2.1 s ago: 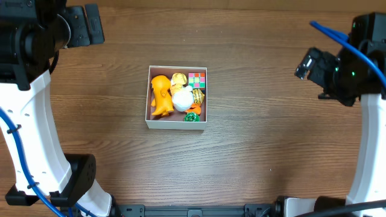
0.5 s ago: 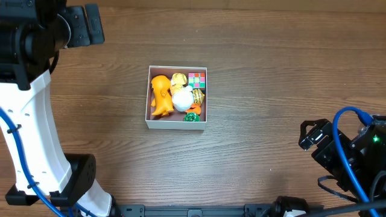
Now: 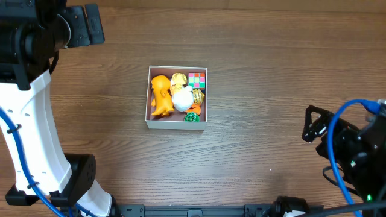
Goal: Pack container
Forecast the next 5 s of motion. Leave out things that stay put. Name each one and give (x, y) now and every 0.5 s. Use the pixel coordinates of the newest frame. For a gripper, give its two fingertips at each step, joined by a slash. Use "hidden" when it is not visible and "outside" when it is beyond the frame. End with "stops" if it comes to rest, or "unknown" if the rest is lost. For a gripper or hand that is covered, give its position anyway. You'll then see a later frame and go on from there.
robot's left gripper: (48, 27)/(94, 21) (48, 27)/(94, 22) (48, 27)/(94, 22) (48, 27)/(95, 22) (48, 27)/(95, 22) (48, 27)/(95, 22) (48, 27)/(95, 22) (48, 27)/(95, 22) (48, 27)/(95, 22) (48, 27)/(95, 22) (36, 31)/(87, 25)
robot's right gripper: (311, 109)/(345, 123) (319, 112)/(358, 118) (287, 104)/(321, 101) (283, 117)/(317, 111) (277, 116)/(309, 110) (268, 116)/(298, 112) (262, 120)/(290, 119) stops

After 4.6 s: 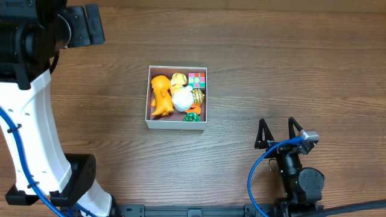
robot's left gripper: (48, 27)/(95, 22) (33, 33)/(84, 26) (33, 54)/(82, 45) (42, 105)/(85, 95) (69, 119)/(106, 114) (73, 116)/(110, 114) (76, 112)/(114, 111) (83, 118)/(118, 117) (88, 119)/(122, 121) stops

